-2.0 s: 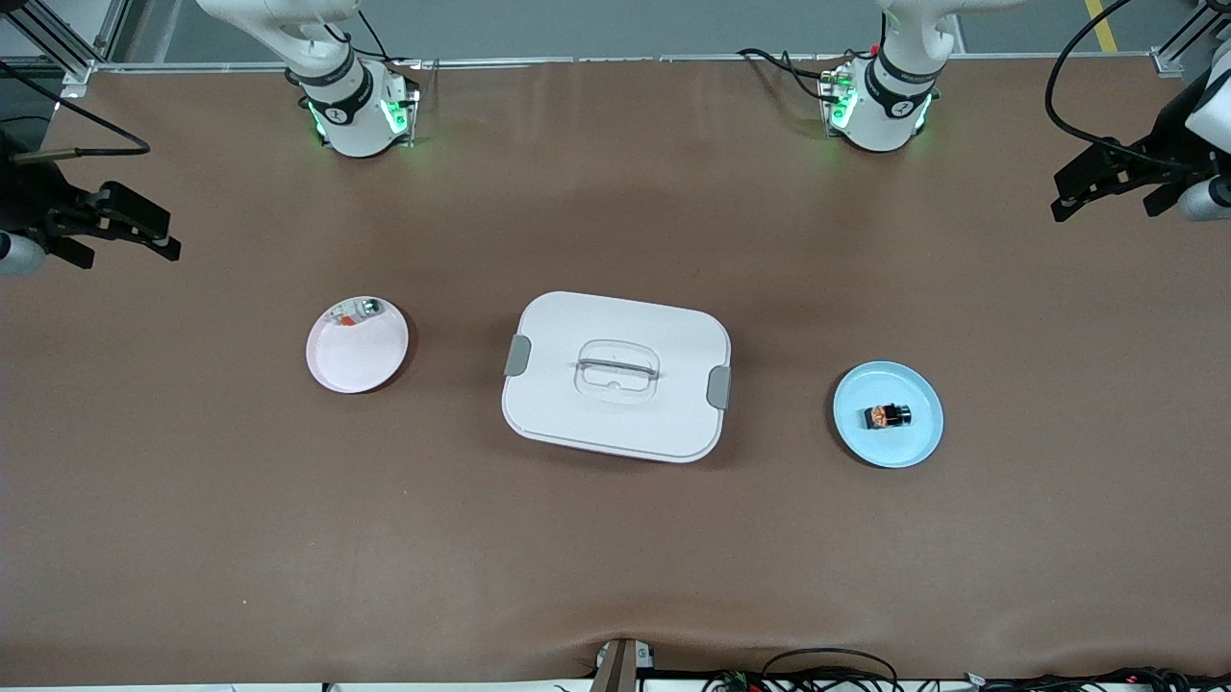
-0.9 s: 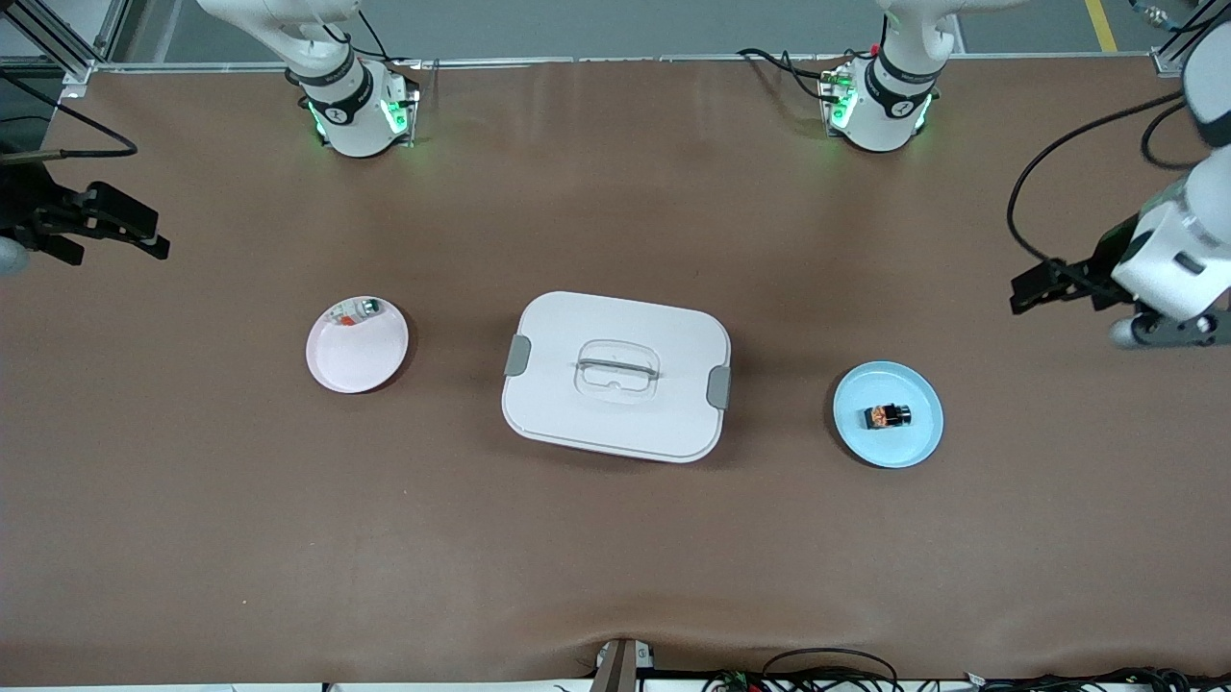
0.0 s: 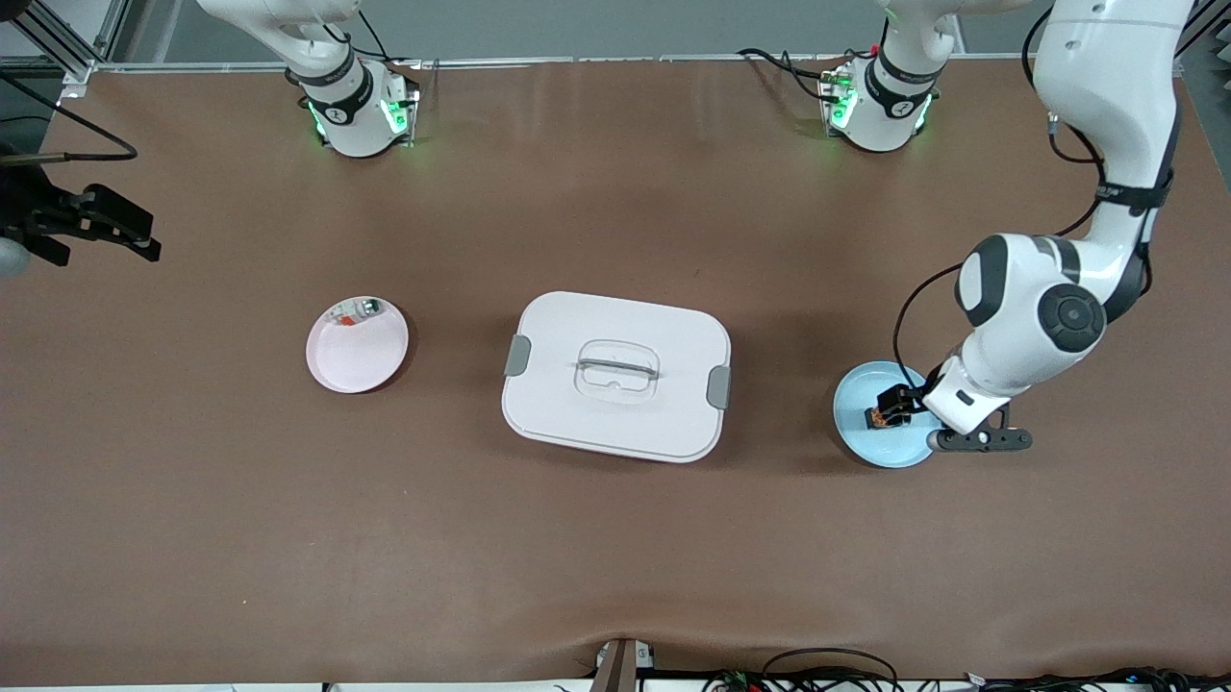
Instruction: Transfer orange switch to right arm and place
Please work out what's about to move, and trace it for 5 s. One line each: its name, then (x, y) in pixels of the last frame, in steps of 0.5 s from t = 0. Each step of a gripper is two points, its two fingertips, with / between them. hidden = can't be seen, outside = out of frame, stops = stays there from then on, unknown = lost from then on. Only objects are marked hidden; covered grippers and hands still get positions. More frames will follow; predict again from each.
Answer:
orange and black switch: (887, 415) (887, 415) (887, 415) (887, 415) (887, 416) (888, 419) (894, 420) (906, 418) (918, 416) (899, 404) (842, 381)
robot's left gripper: (888, 414)/(942, 414) (873, 418)/(924, 418) (861, 417)/(911, 418) (862, 416)/(911, 416) (862, 413)/(910, 411) (868, 415)/(904, 413) (875, 418)/(913, 416) (890, 419)/(930, 417) (900, 423)/(943, 421) (879, 401)/(923, 394) (819, 383)/(861, 368)
robot's right gripper: (69, 257)/(154, 253) (70, 261)/(156, 256) (71, 263)/(156, 258) (70, 262)/(156, 255) (73, 264)/(158, 256) (73, 265)/(158, 258) (69, 260)/(151, 252) (57, 245)/(138, 237) (72, 264)/(150, 257) (53, 263)/(131, 258) (41, 262)/(121, 258)

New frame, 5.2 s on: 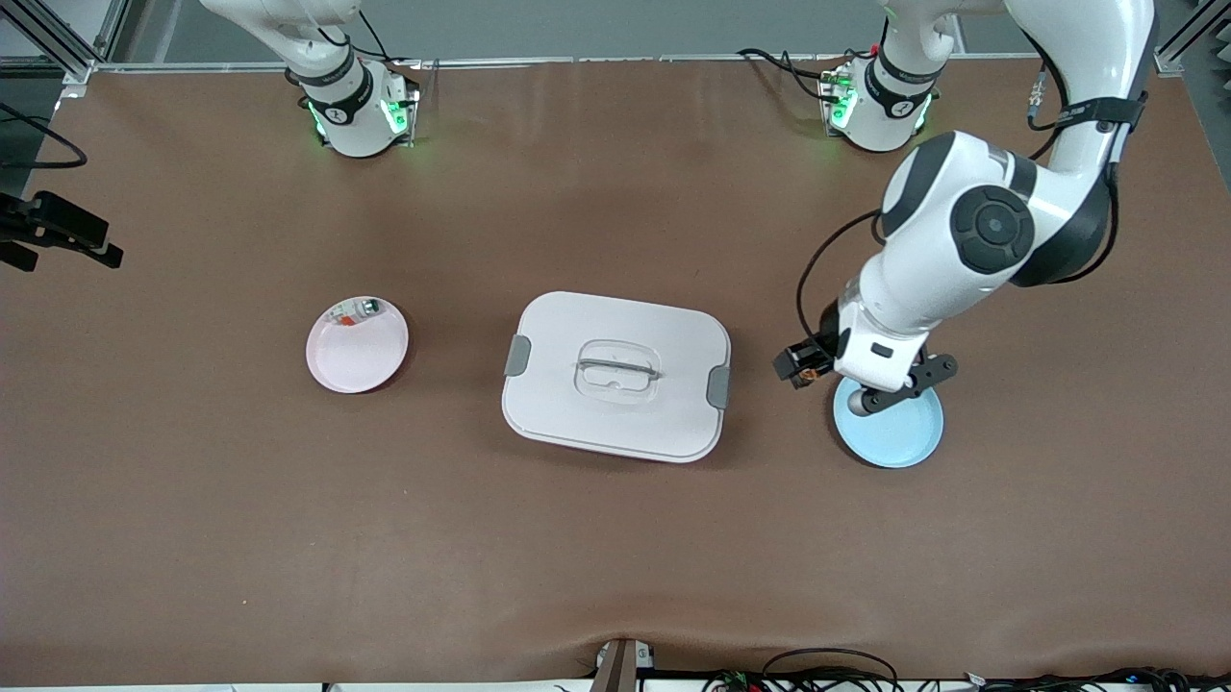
orange and black switch: (812, 371) (748, 344) (691, 323) (655, 319) (623, 315) stops
robot's left gripper: (786, 372)/(827, 354) (722, 349)/(756, 321) (664, 337)/(687, 298) (618, 333)/(631, 290) (598, 330)/(610, 285) stops
robot's right gripper: (37, 263)/(116, 260) (33, 270)/(110, 269) (70, 279)/(134, 272) (160, 266)/(202, 249) (261, 273)/(290, 251) (369, 292)/(399, 267) (472, 290)/(501, 264) (528, 300)/(559, 281) (570, 309)/(602, 291) (585, 318)/(619, 301) (595, 321)/(630, 305)

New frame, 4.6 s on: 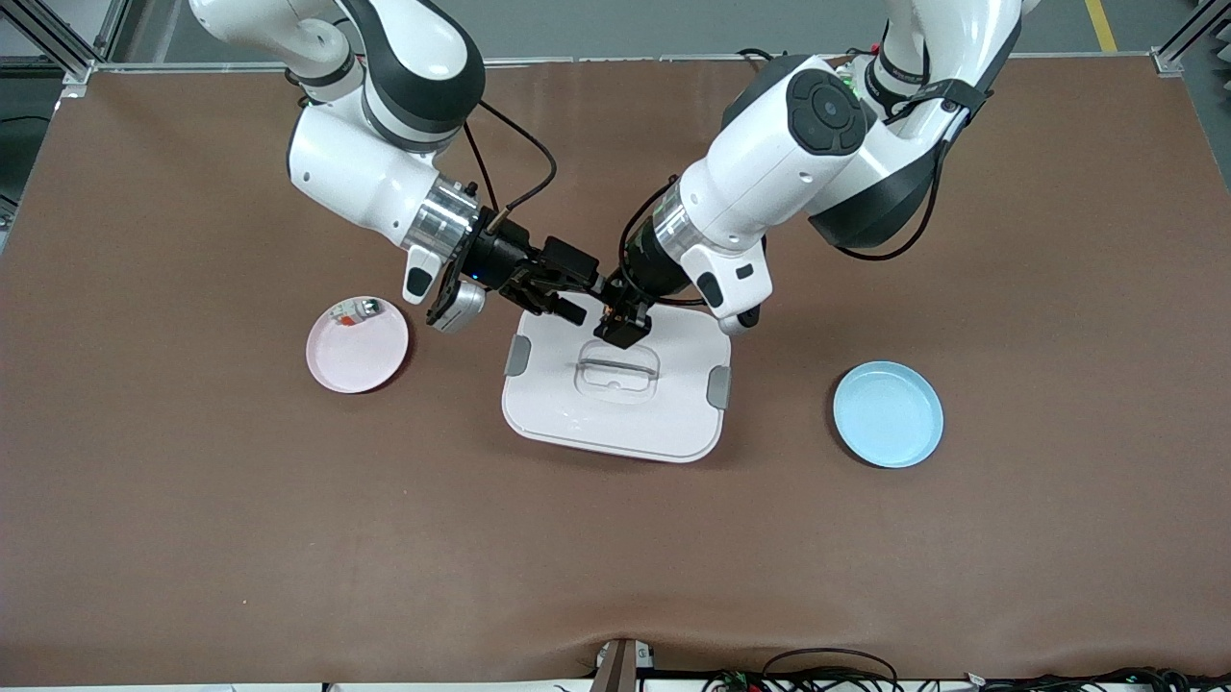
orange and black switch: (619, 315) (618, 315) (617, 315) (617, 315) (617, 317) (602, 331) (548, 336) (487, 338) (437, 327) (395, 319) (373, 325)
robot's left gripper: (600, 334)/(610, 288) (599, 333)/(610, 287) (599, 333)/(610, 287) (602, 332)/(612, 286) (601, 338)/(615, 277) (646, 341)/(663, 280) (766, 353)/(798, 299) (927, 362)/(976, 322) (979, 363)/(1045, 335) (1041, 355)/(1116, 336) (1067, 330)/(1150, 319)
robot's right gripper: (586, 319)/(620, 302) (599, 321)/(631, 306) (620, 317)/(634, 310) (623, 315)/(637, 309) (624, 314)/(638, 309) (604, 330)/(622, 320) (542, 337)/(561, 325) (471, 341)/(489, 327) (418, 329)/(432, 311) (384, 328)/(394, 310) (362, 335)/(370, 317)

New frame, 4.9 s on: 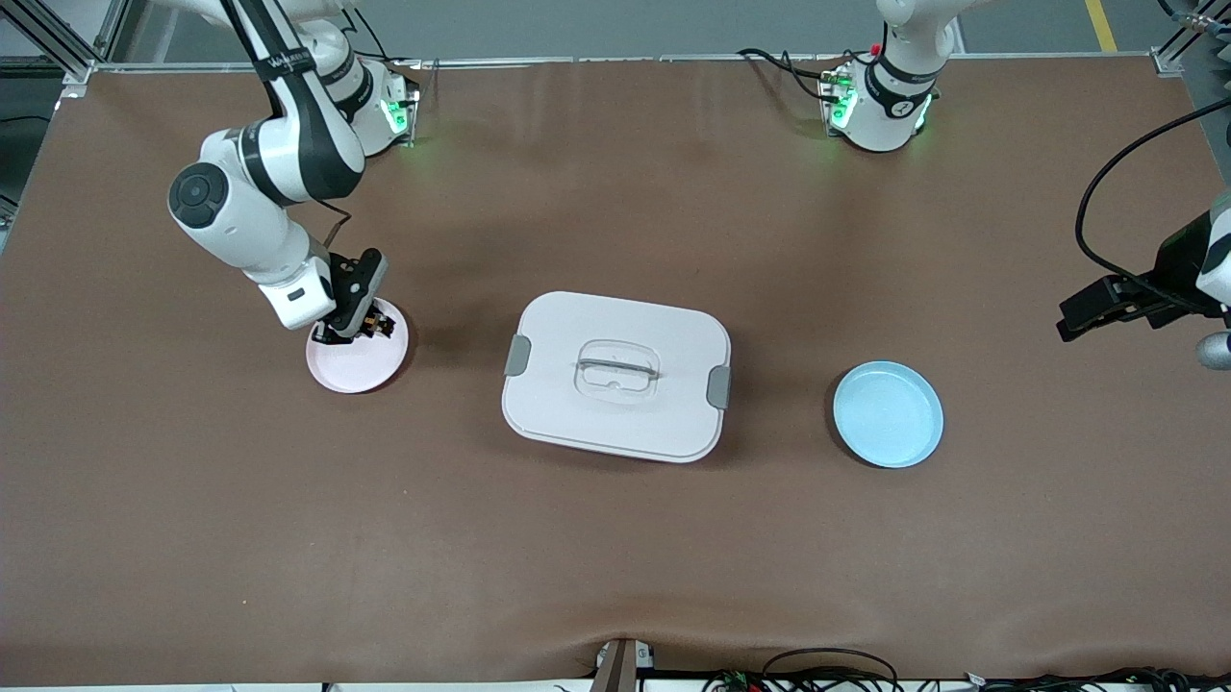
orange and black switch: (375, 323) (366, 332) (358, 340) stops
robot's left gripper: (1065, 334)/(1147, 321) (1084, 298)/(1175, 289) (1073, 258)/(1163, 252) (1061, 231)/(1147, 227) (1050, 230)/(1134, 227) (1037, 229)/(1121, 229) stops
robot's right gripper: (367, 334)/(375, 316) (358, 336)/(366, 319) (345, 349)/(352, 333) (347, 354)/(353, 338) (350, 353)/(356, 337) (352, 356)/(358, 339) (350, 368)/(359, 339) (344, 377)/(359, 332) (340, 363)/(359, 317) (289, 331)/(322, 285) (208, 303)/(262, 267)

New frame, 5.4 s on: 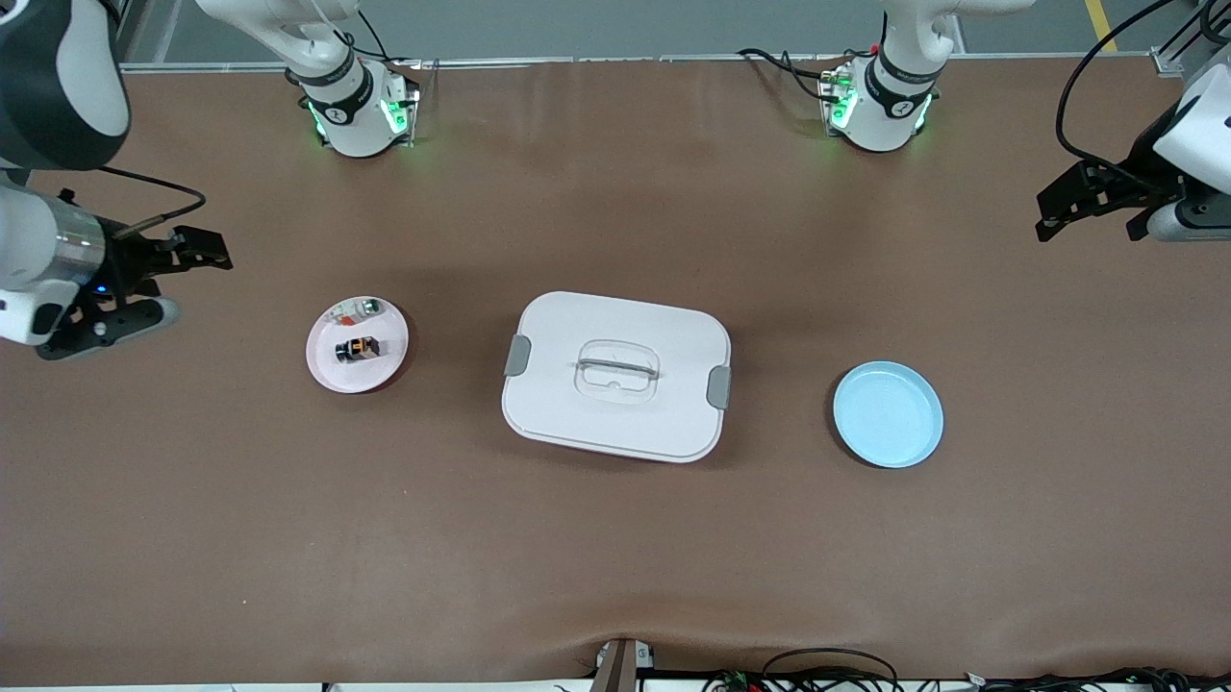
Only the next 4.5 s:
robot's left gripper: (1042, 236)/(1126, 234) (1042, 236)/(1126, 234) (1035, 228)/(1119, 228) (1037, 214)/(1122, 214) (1036, 216)/(1121, 216) (1038, 218)/(1123, 218) (1033, 224)/(1119, 224) (1015, 225)/(1101, 226) (1016, 225)/(1101, 226) (1025, 227)/(1111, 226)
robot's right gripper: (158, 286)/(225, 261) (93, 259)/(167, 248) (54, 242)/(134, 232) (60, 241)/(144, 233) (61, 227)/(145, 226) (65, 220)/(146, 219) (66, 222)/(146, 219) (62, 227)/(144, 224) (70, 235)/(153, 230) (64, 238)/(147, 235)

